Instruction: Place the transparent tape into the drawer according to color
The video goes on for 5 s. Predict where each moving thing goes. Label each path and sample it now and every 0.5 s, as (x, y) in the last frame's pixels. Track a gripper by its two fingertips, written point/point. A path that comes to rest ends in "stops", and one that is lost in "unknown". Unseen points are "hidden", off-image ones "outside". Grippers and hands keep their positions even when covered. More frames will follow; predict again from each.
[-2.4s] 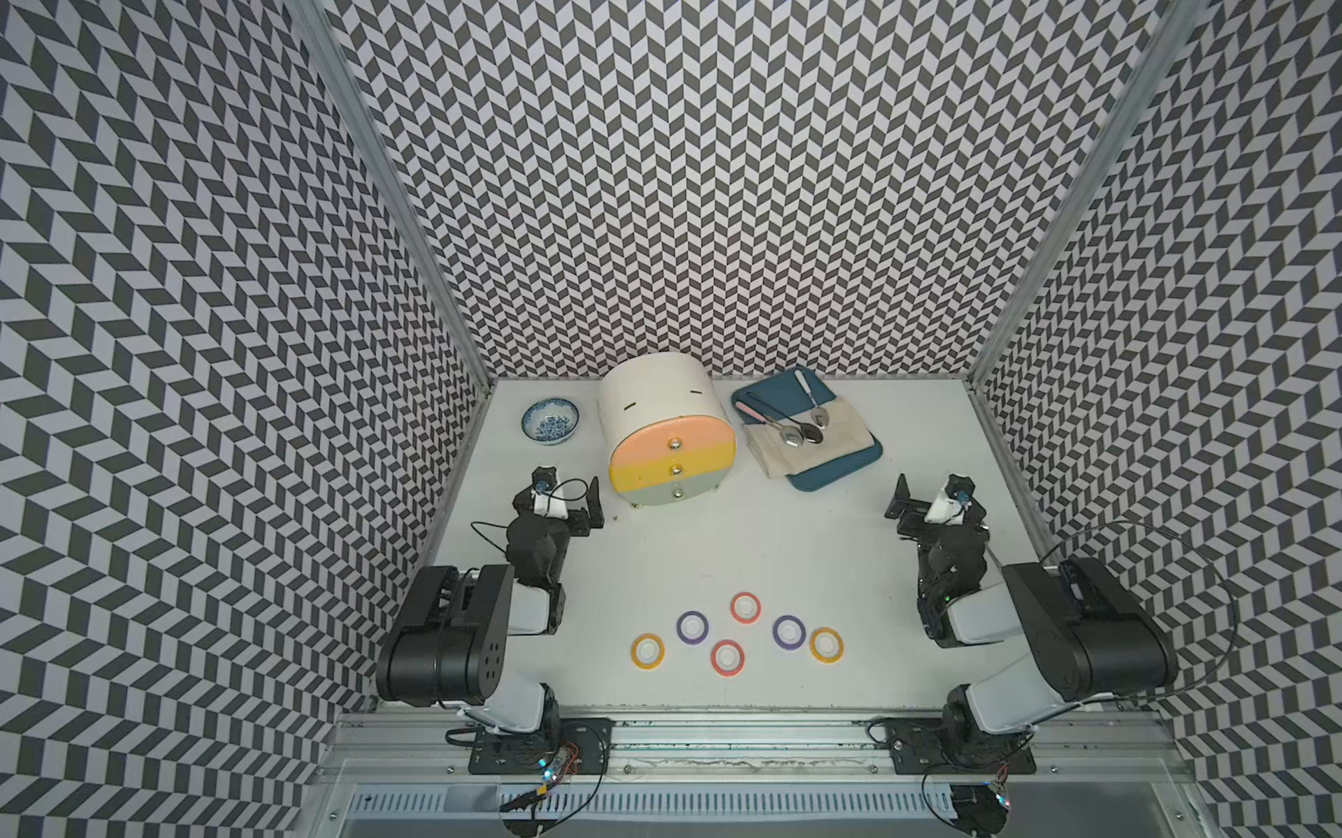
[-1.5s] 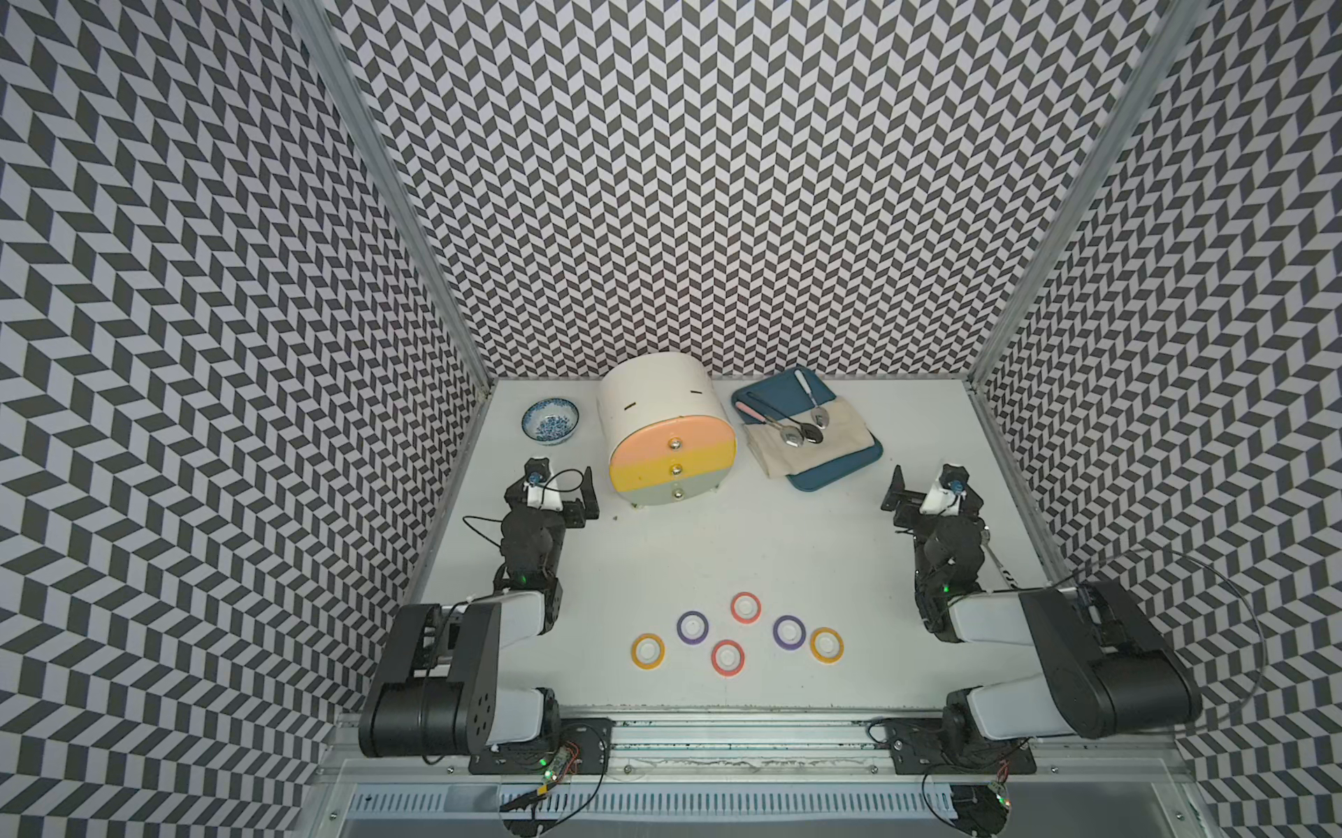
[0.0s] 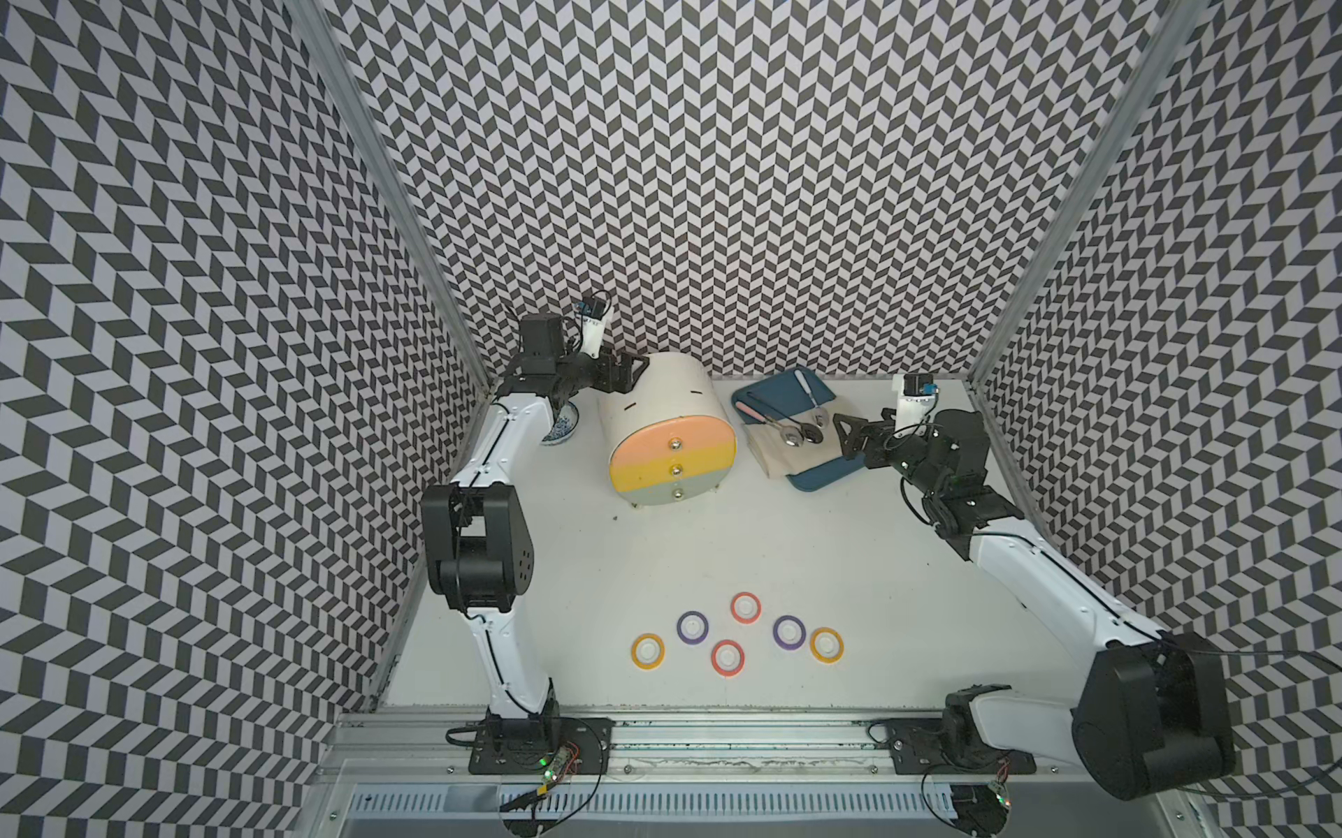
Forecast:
orange drawer: (673, 440) (677, 444) (688, 459) (691, 462) (692, 463) (692, 463) (694, 460) (694, 456) (697, 457) (702, 460) (709, 467)
yellow drawer: (673, 467) (677, 471) (690, 486) (693, 490) (694, 490) (694, 490) (696, 487) stops
robot's left gripper: (613, 351)/(649, 362) (632, 361)/(662, 375) (637, 375)/(674, 393) (586, 395)/(631, 405) (601, 449)/(639, 452) (609, 439)/(643, 443) (613, 435)/(644, 438) (614, 434)/(646, 438) (612, 427)/(644, 429) (613, 415)/(644, 417) (613, 414)/(644, 416)
robot's right gripper: (833, 417)/(879, 412) (826, 422)/(870, 416) (796, 438)/(837, 428) (732, 483)/(769, 460) (697, 484)/(737, 458) (691, 464)/(728, 447) (687, 465)/(721, 450) (697, 459)/(714, 452) (702, 461)/(713, 456) (710, 470)/(722, 465) (718, 488)/(730, 483)

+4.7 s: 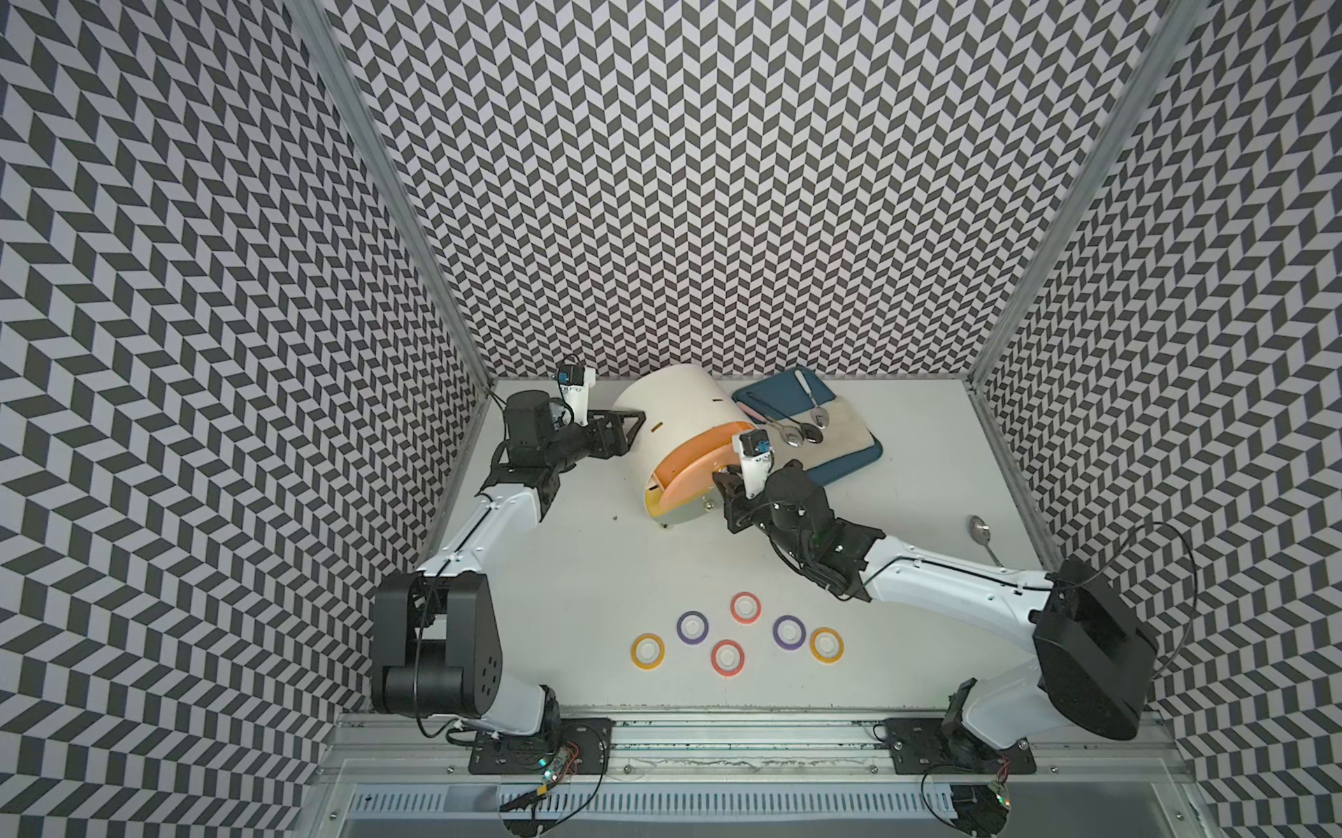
robot's left gripper: (613, 414)/(644, 416) (613, 414)/(644, 416) (612, 414)/(644, 416) (607, 423)/(645, 427) (596, 444)/(638, 451) (596, 471)/(638, 477) (596, 471)/(638, 477) (596, 472)/(637, 479) stops
robot's right gripper: (713, 476)/(725, 471) (722, 494)/(734, 489) (710, 503)/(751, 485) (740, 522)/(790, 500) (781, 564)/(833, 553) (802, 612)/(846, 611) (826, 629)/(859, 631) (828, 638)/(854, 637) (830, 648)/(848, 646) stops

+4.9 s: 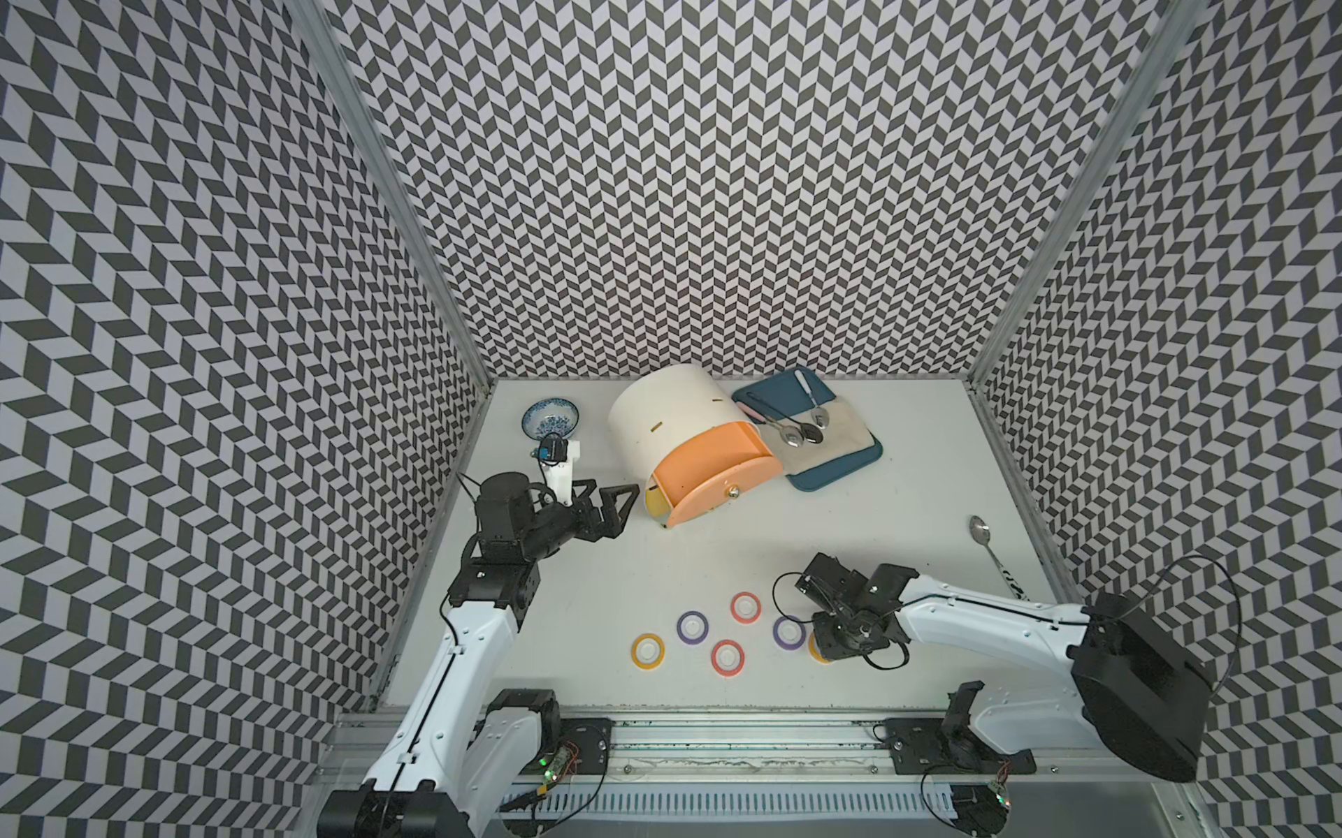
orange tape ring: (824, 645) (819, 612) (797, 546) (767, 478) (739, 439) (730, 447) (730, 458) stops
robot's left gripper: (596, 483)/(638, 489) (596, 485)/(638, 491) (594, 492)/(636, 497) (595, 503)/(635, 502) (602, 532)/(644, 522) (603, 548)/(646, 532) (619, 573)/(664, 558) (639, 649)/(694, 648) (650, 644)/(691, 648) (651, 645)/(684, 648) (653, 651)/(683, 656)
robot's right gripper: (830, 646)/(839, 644) (823, 615)/(833, 614) (816, 531)/(826, 531) (784, 452)/(793, 451) (744, 436)/(753, 435) (730, 442)/(756, 436) (722, 446)/(778, 432) (751, 487)/(804, 470) (779, 518)/(830, 504) stops

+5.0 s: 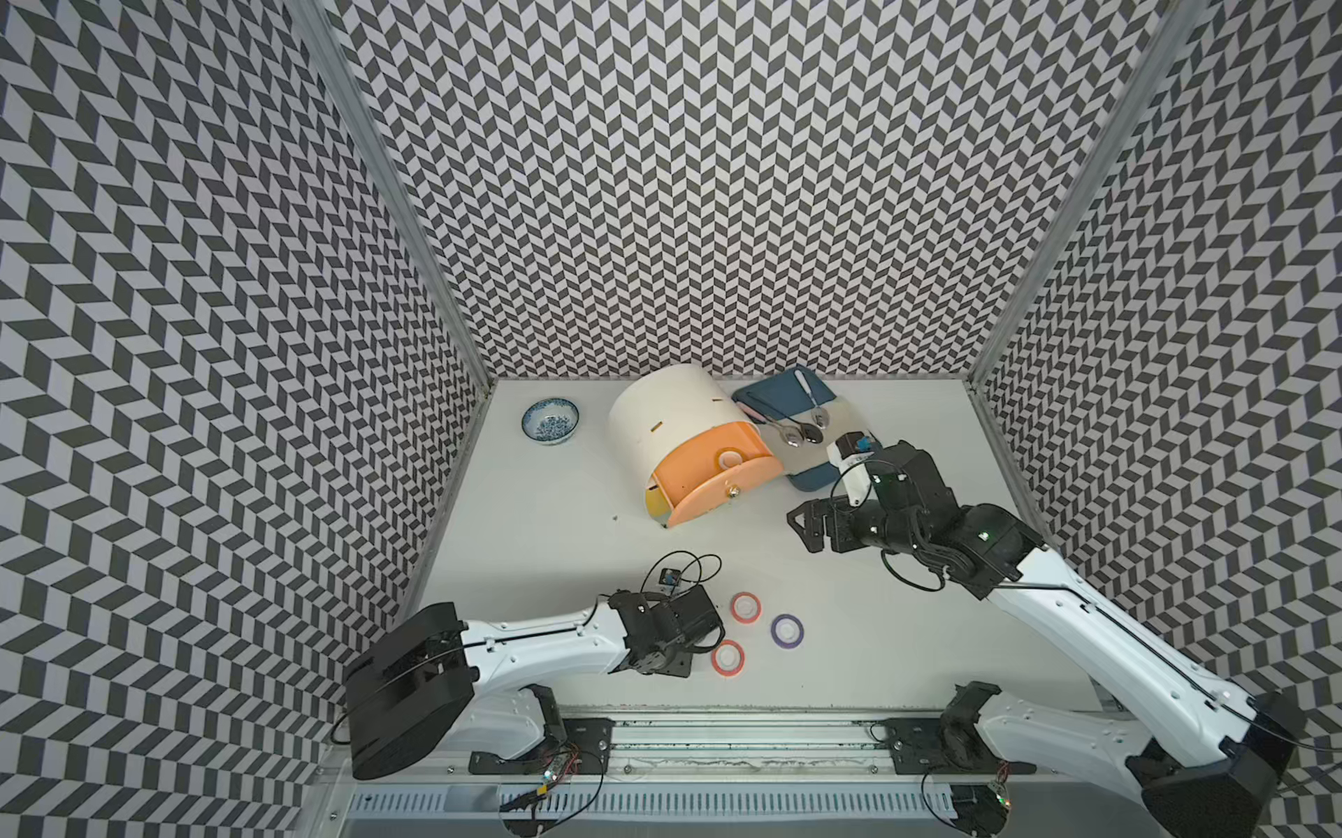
orange tape ring: hidden hidden hidden hidden hidden (686, 432) hidden hidden hidden (717, 463) (717, 463)
robot's left gripper: (653, 651)/(683, 656) (662, 653)/(675, 655) (663, 653)/(671, 654) (659, 592)/(667, 592) (653, 524)/(663, 524) (678, 436)/(687, 436) (706, 441)/(715, 441) (712, 448)/(724, 448) (694, 444)/(737, 444) (617, 419)/(666, 407) (621, 431)/(666, 417)
robot's right gripper: (789, 517)/(840, 507) (791, 519)/(841, 510) (792, 521)/(842, 513) (791, 523)/(840, 516) (791, 522)/(840, 515) (793, 521)/(842, 515) (795, 524)/(844, 518) (795, 525)/(844, 519) (788, 522)/(835, 514) (755, 508)/(792, 491) (728, 506)/(765, 487)

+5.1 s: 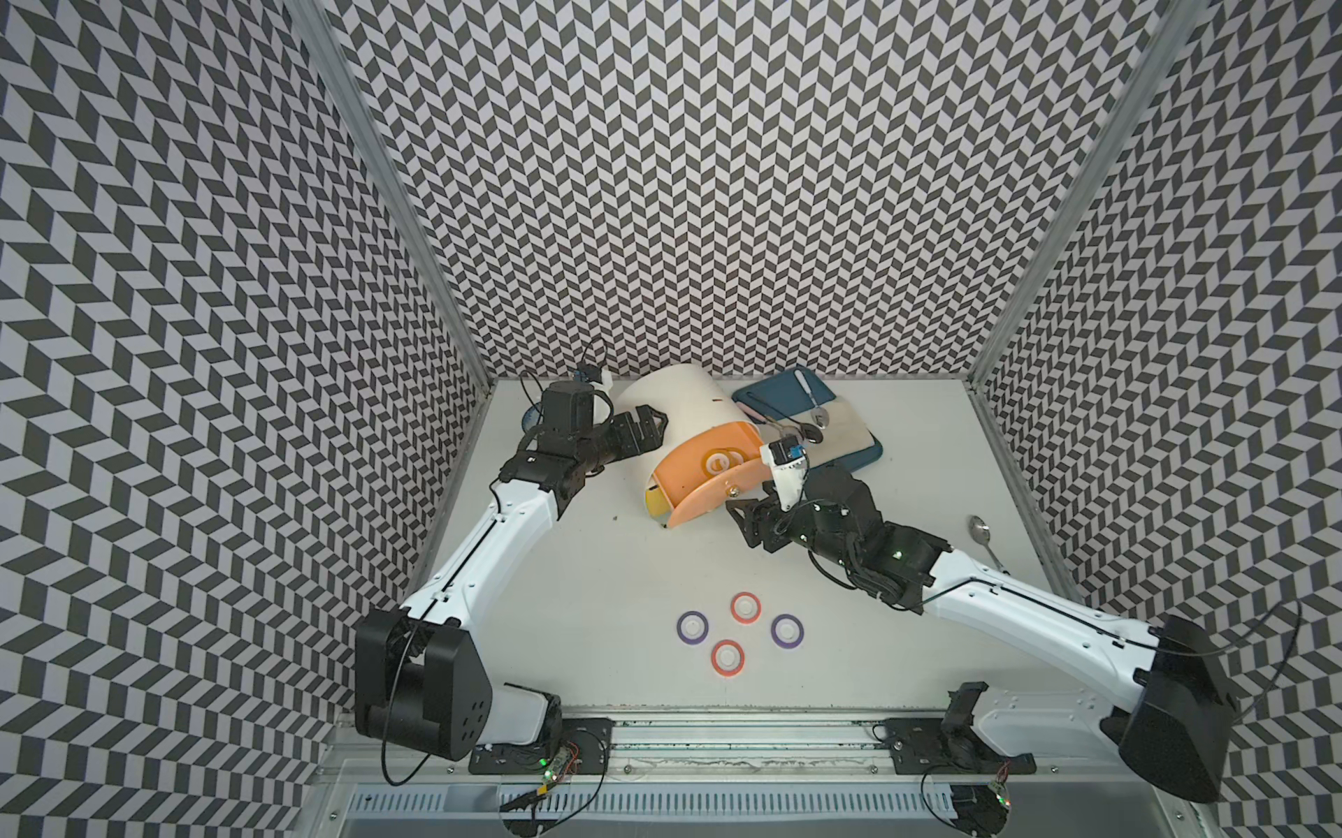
robot's right gripper: (727, 504)/(762, 487) (712, 496)/(742, 482) (691, 481)/(722, 468) (675, 473)/(705, 460) (672, 467)/(704, 456) (682, 475)/(714, 463) (689, 498)/(719, 494) (694, 487)/(716, 490) (694, 484)/(711, 488) stops

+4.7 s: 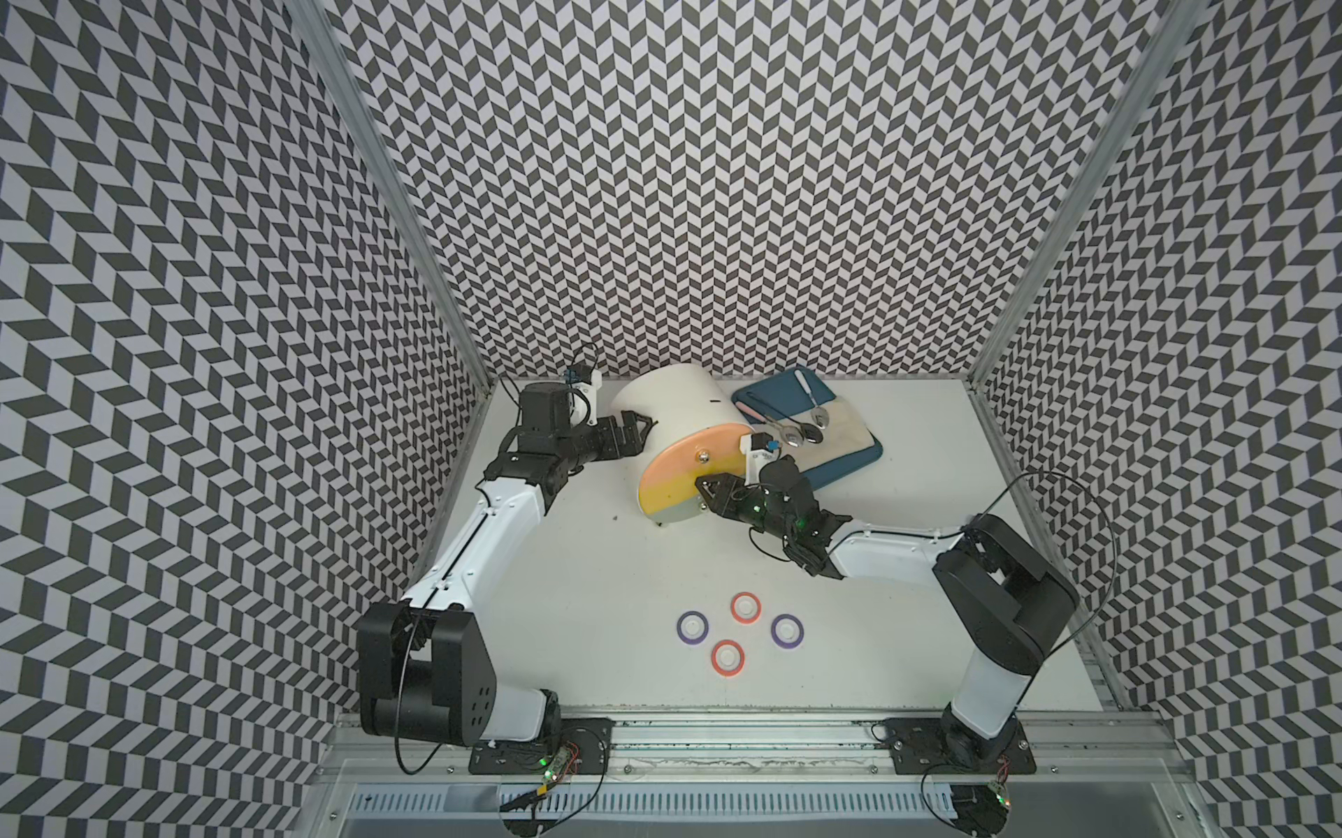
purple tape ring: (788, 631) (788, 631) (788, 631) (788, 631) (788, 631) (788, 631) (788, 631) (788, 631) (787, 631) (783, 607) (774, 572)
robot's left gripper: (608, 429)/(652, 423) (608, 429)/(652, 424) (609, 429)/(652, 424) (609, 430)/(652, 424) (607, 436)/(650, 432) (611, 509)/(652, 504) (610, 529)/(652, 522) (610, 530)/(652, 523) (610, 535)/(652, 527) stops
robot's right gripper: (697, 480)/(708, 483) (703, 485)/(710, 487) (724, 515)/(731, 517) (718, 523)/(745, 527) (737, 570)/(779, 561) (777, 606)/(809, 594) (788, 627)/(813, 616) (790, 633)/(806, 624) (790, 629)/(798, 625) (789, 616)/(797, 613) (780, 533)/(788, 531)

